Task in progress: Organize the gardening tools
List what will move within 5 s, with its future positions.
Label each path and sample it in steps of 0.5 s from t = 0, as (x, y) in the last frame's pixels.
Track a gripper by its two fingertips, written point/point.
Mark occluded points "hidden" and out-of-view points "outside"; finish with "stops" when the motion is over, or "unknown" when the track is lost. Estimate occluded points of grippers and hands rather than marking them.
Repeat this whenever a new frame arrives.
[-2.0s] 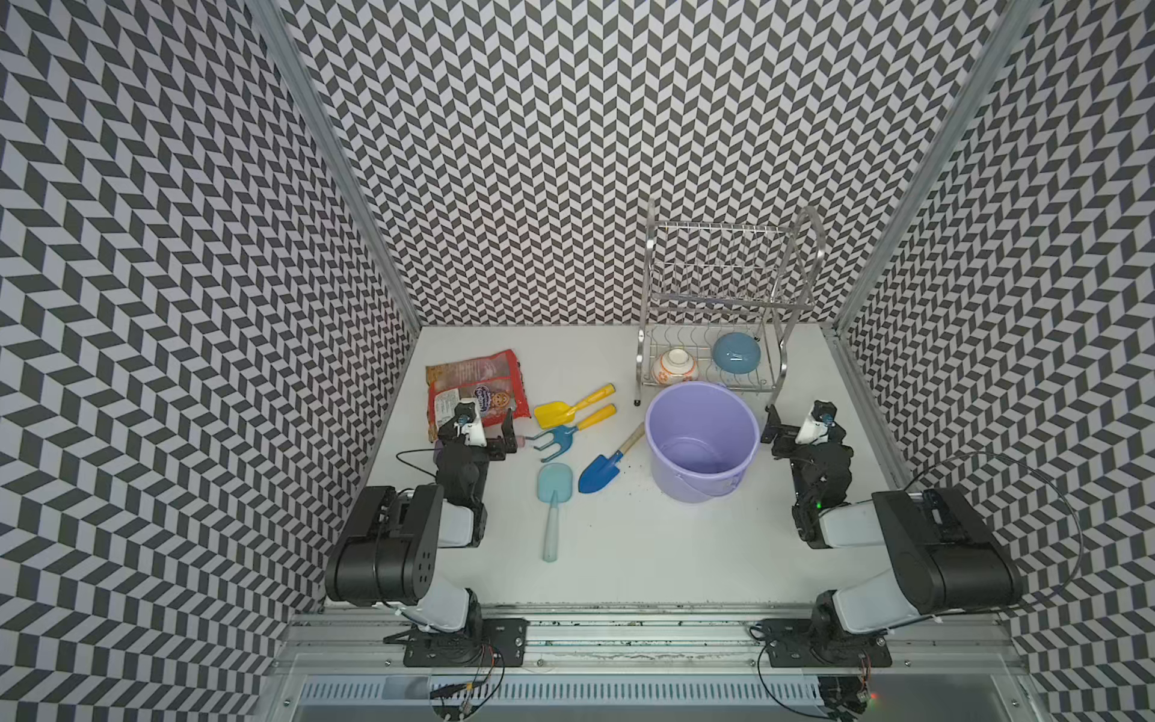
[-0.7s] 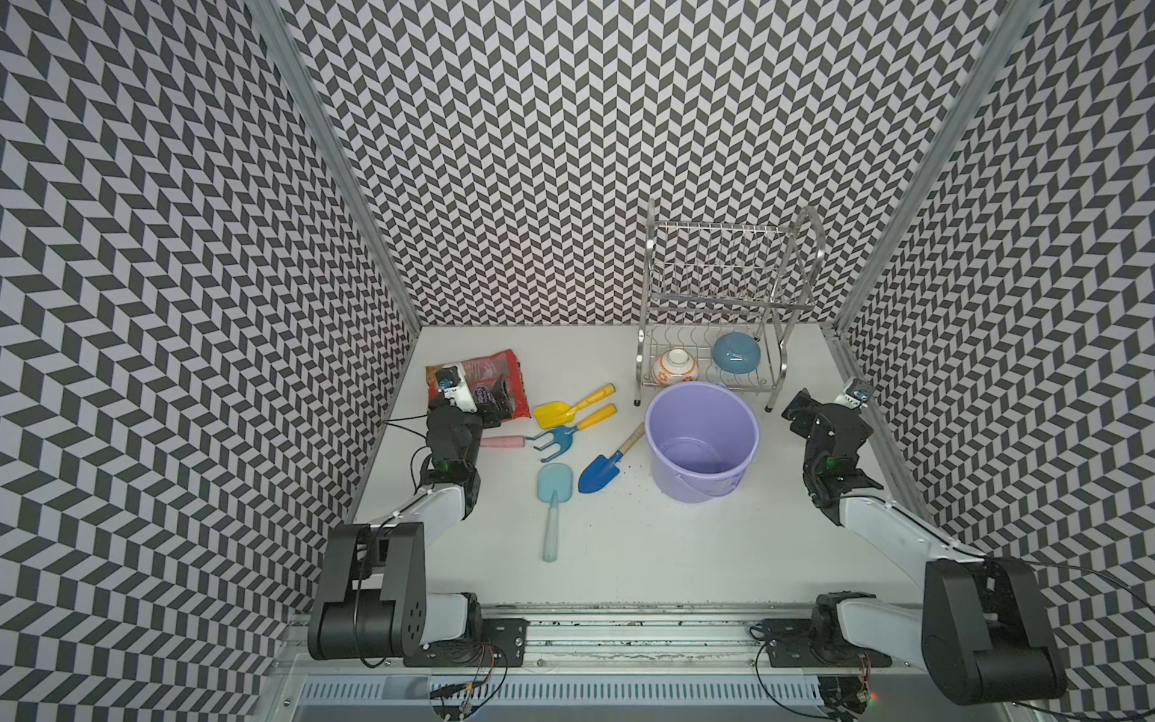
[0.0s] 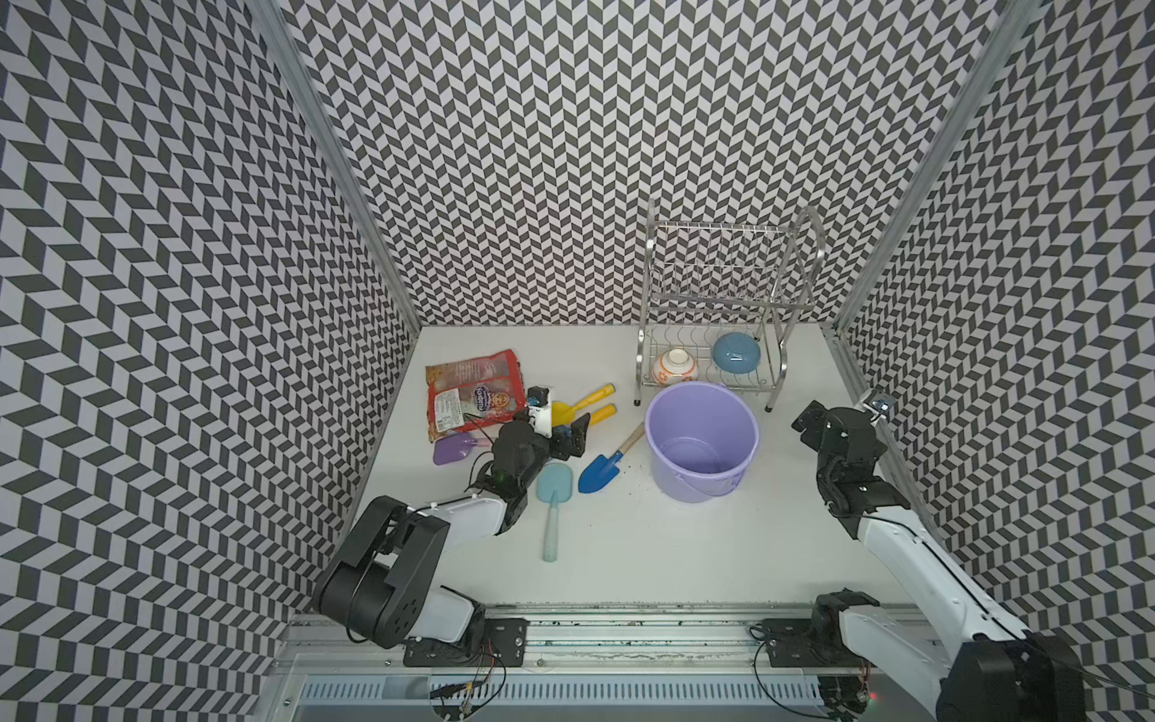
blue trowel with wooden handle: (610, 460) (610, 460) (610, 460) (609, 460) (609, 460) (605, 458) (588, 422) (592, 384) (611, 360) (628, 351) (644, 347)
robot's left gripper: (545, 407)/(587, 416) (582, 416)/(617, 433) (604, 430)/(632, 448) (614, 432)/(644, 456) (617, 427)/(642, 447) (620, 435)/(624, 439) (588, 394)/(592, 396) (596, 354)/(600, 355) (610, 325)/(613, 323) (637, 318)/(639, 316) (646, 320)/(647, 318)
robot's right gripper: (814, 404)/(859, 432) (808, 409)/(853, 436) (807, 409)/(853, 436) (805, 409)/(851, 434) (803, 405)/(849, 431) (802, 400)/(848, 424) (797, 392)/(843, 414) (771, 394)/(807, 402) (712, 412)/(735, 406) (662, 416)/(689, 404) (656, 400)/(676, 393)

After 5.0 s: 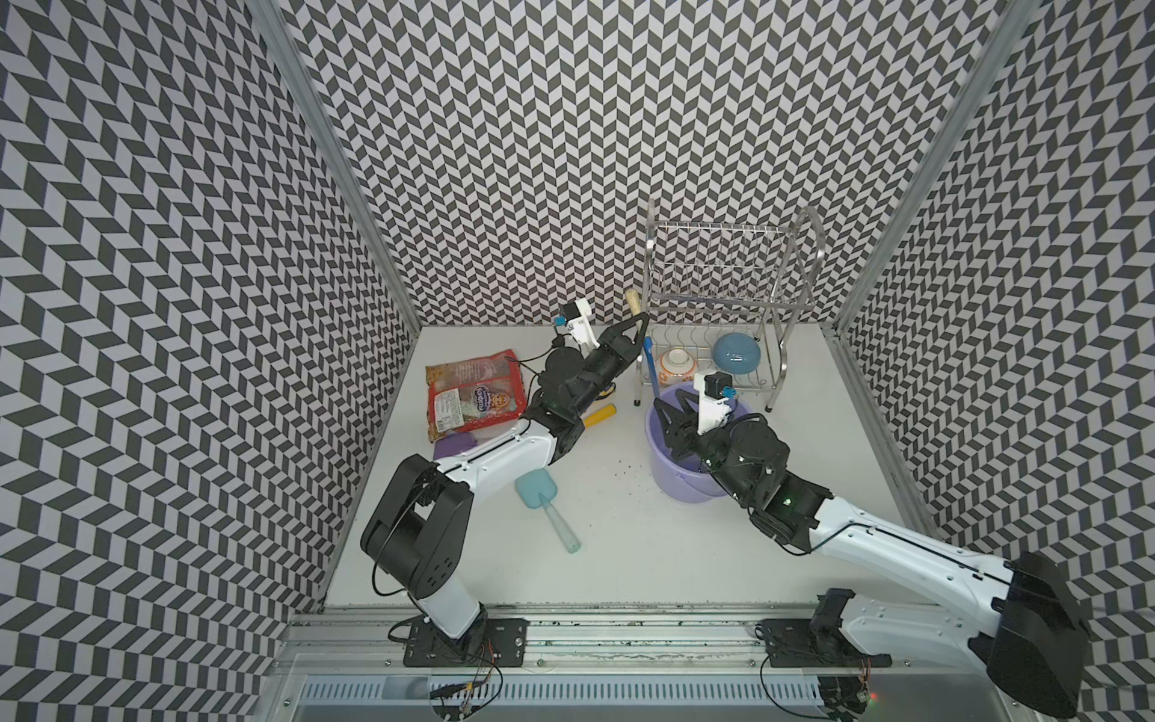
blue trowel with wooden handle: (644, 347) (668, 347) (691, 347) (706, 362) (710, 386) (707, 403) (701, 415) (695, 403) (697, 391) (704, 389) (720, 389)
robot's left gripper: (646, 320)/(647, 318) (650, 322)/(652, 320) (640, 319)/(662, 309) (621, 300)/(665, 332) (655, 318)/(682, 372) (667, 334)/(686, 386) (680, 354)/(690, 398) (694, 394)/(695, 400) (693, 377)/(695, 384) (696, 380)/(699, 389) (685, 352)/(706, 408)
robot's right gripper: (656, 400)/(676, 393) (671, 381)/(672, 380) (702, 376)/(704, 376) (727, 388)/(728, 388) (737, 404)/(739, 404) (731, 416)/(732, 415) (726, 422)/(727, 422) (719, 406)/(724, 405) (717, 411)/(740, 406) (732, 379)/(734, 379) (757, 370)/(758, 370)

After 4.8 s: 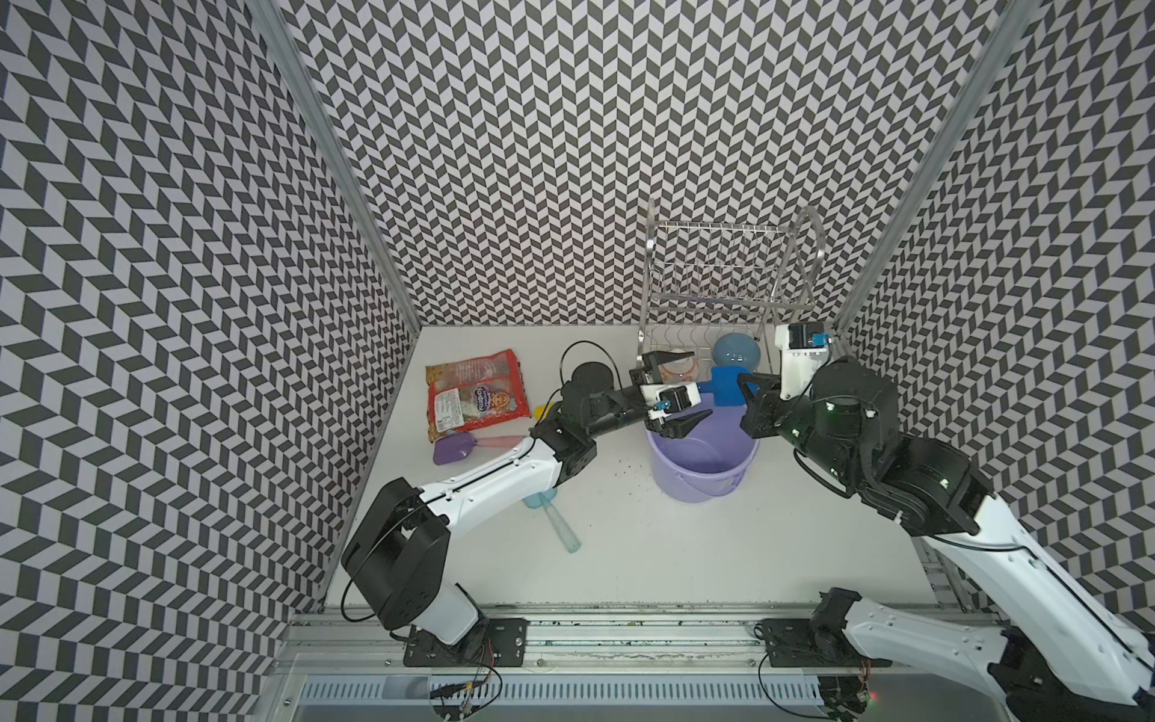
blue trowel with wooden handle: (713, 388) (730, 390) (734, 409) (722, 437) (714, 451) (711, 456) (711, 461) (706, 462) (695, 457) (686, 453) (686, 453)
robot's left gripper: (693, 353)/(709, 408) (647, 355)/(678, 406) (571, 333)/(622, 351) (537, 384)/(582, 370) (529, 438)/(573, 423) (530, 473)/(575, 460) (522, 498)/(568, 488) (527, 506)/(567, 499) (531, 521)/(565, 515) (541, 519)/(557, 517) (542, 522)/(547, 521)
robot's right gripper: (739, 377)/(740, 377) (767, 370)/(768, 370) (751, 391)/(753, 391) (715, 416)/(716, 416) (722, 425)/(725, 424) (717, 431)/(729, 428) (717, 428)/(743, 422) (729, 409)/(762, 405) (727, 394)/(778, 390) stops

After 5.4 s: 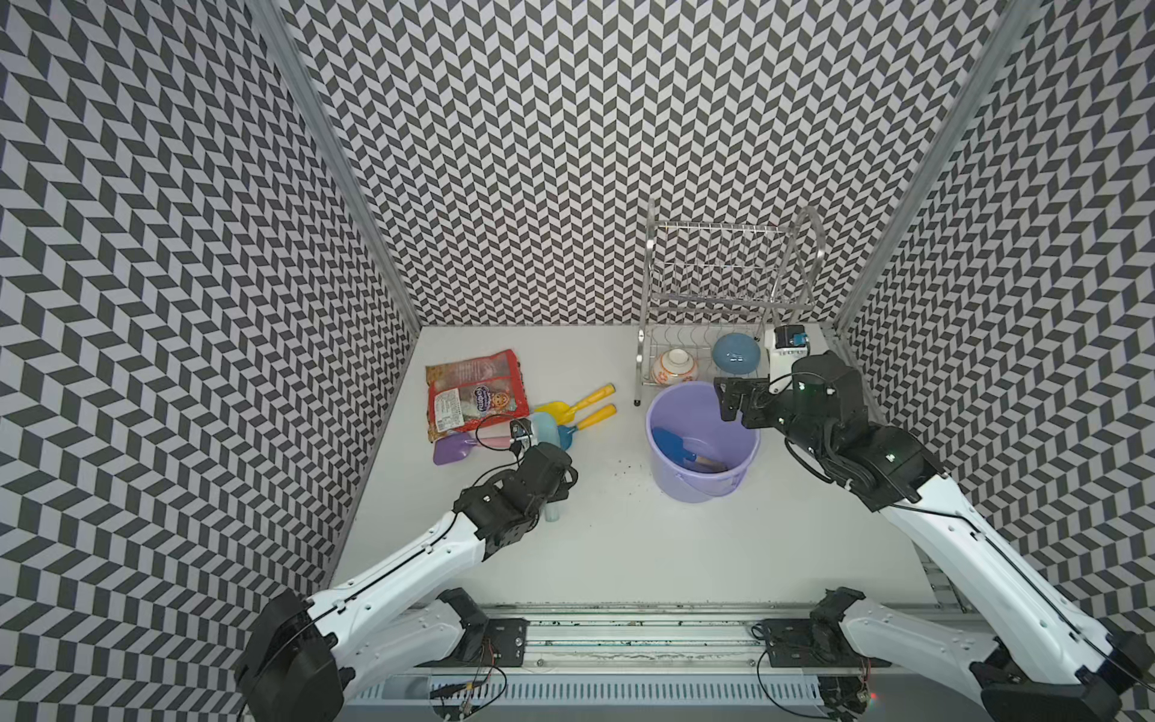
light teal trowel: (549, 462) (594, 392) (637, 389) (680, 386) (684, 386) (724, 370) (726, 390) (721, 414) (716, 429) (713, 437) (713, 439)
robot's left gripper: (543, 468)/(548, 467) (596, 407)/(601, 408) (663, 392)/(667, 396) (678, 397)/(682, 401) (669, 386)/(689, 403) (588, 357)/(643, 367) (532, 369)/(579, 355) (540, 383)/(584, 372) (558, 386)/(597, 389) (551, 395)/(593, 393) (513, 407)/(551, 384)
robot's right gripper: (717, 380)/(767, 378) (693, 380)/(722, 370) (687, 366)/(708, 356) (691, 364)/(703, 359) (701, 363)/(703, 363) (743, 349)/(745, 349) (741, 374)/(743, 374) (732, 395)/(735, 395) (721, 410)/(738, 408) (711, 410)/(751, 407) (715, 404)/(765, 403)

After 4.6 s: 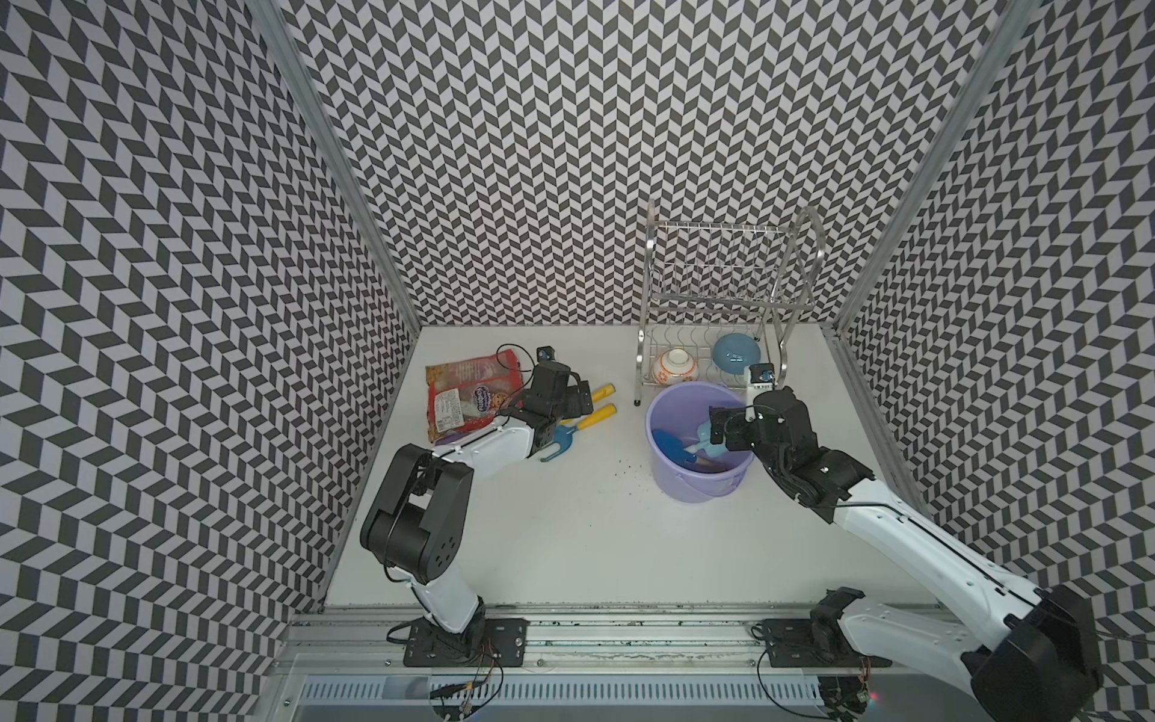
purple shovel with pink handle: (475, 446) (475, 446) (475, 446) (475, 446) (475, 446) (475, 447) (472, 441) (484, 402) (566, 349) (655, 361) (697, 383)
robot's left gripper: (543, 395)/(585, 389) (506, 412)/(542, 386) (480, 436)/(506, 399) (481, 447)/(504, 410) (485, 459)/(502, 430) (475, 453)/(487, 436) (474, 462)/(477, 457) (474, 417)/(478, 412) (571, 344)/(577, 343) (657, 374)/(660, 378) (689, 397)/(692, 403)
robot's right gripper: (710, 409)/(759, 406) (717, 403)/(766, 403) (719, 405)/(769, 405) (720, 405)/(770, 405) (722, 403)/(772, 404) (725, 400)/(776, 402) (730, 394)/(782, 397) (725, 396)/(776, 399) (743, 389)/(792, 396) (731, 377)/(768, 376) (720, 373)/(737, 372)

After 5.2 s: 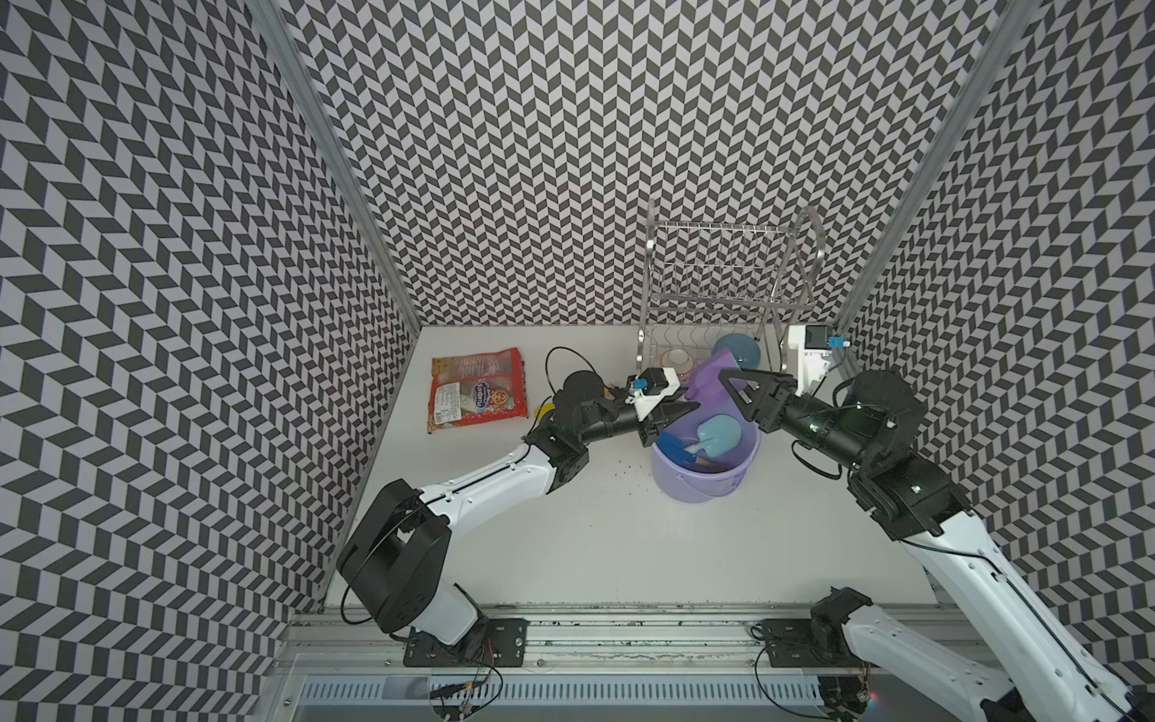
purple shovel with pink handle: (704, 386) (719, 386) (734, 385) (726, 398) (702, 421) (693, 428) (684, 437) stops
robot's left gripper: (694, 394)/(697, 400) (703, 400)/(706, 407) (656, 360)/(688, 403) (581, 341)/(622, 350) (563, 357)/(602, 353) (558, 364)/(597, 357) (553, 364)/(592, 354) (544, 370)/(584, 356) (548, 385)/(587, 367) (550, 397)/(591, 383) (563, 395)/(603, 386)
robot's right gripper: (720, 373)/(732, 373) (721, 376)/(722, 376) (747, 366)/(749, 366) (727, 375)/(729, 374) (704, 396)/(706, 396) (698, 406)/(711, 406) (694, 405)/(734, 407) (714, 393)/(757, 399) (718, 395)/(762, 402) (723, 397)/(768, 406) (725, 397)/(771, 406)

